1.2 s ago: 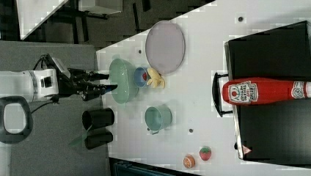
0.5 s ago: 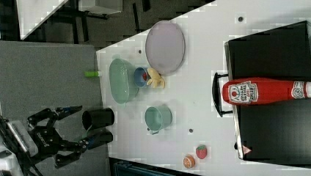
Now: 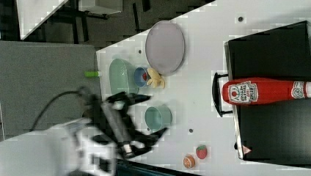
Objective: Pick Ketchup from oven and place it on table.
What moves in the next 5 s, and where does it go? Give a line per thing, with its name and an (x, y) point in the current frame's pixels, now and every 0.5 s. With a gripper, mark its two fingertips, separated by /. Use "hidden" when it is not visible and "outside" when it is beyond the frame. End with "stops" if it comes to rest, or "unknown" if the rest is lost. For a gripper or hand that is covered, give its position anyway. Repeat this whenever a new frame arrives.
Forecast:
red plush ketchup bottle: (266, 91) (266, 91) (266, 91) (268, 93) (267, 96) (246, 89) (224, 85) (197, 83) (171, 81) (174, 83) (195, 89)
black two-finger gripper: (151, 97)/(168, 128) (199, 84)/(209, 119) (237, 78)/(243, 114) (246, 83)/(250, 114) (242, 86)/(245, 113) (225, 82)/(226, 109) (206, 80)/(207, 106) (184, 82)/(188, 103) (162, 85)/(169, 101) (165, 88)/(175, 102) (184, 91)/(193, 106)

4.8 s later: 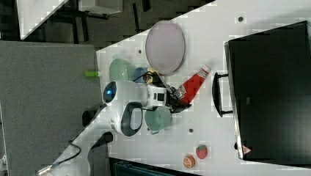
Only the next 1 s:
black two-finger gripper: (182, 91)/(192, 105) (174, 86)/(184, 102) (145, 73)/(155, 89)

